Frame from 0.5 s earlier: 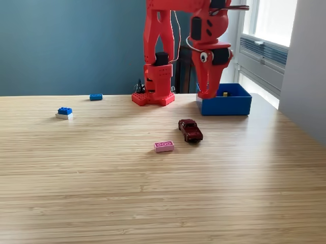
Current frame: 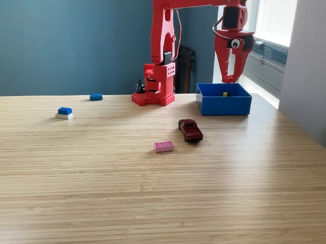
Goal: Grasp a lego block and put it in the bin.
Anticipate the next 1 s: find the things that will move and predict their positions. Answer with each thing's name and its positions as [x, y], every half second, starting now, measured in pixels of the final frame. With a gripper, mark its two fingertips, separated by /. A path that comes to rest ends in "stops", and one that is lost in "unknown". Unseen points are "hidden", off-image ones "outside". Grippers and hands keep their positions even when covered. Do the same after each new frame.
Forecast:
gripper: [227, 82]/[230, 83] [230, 77]/[234, 77] [228, 79]/[241, 82]

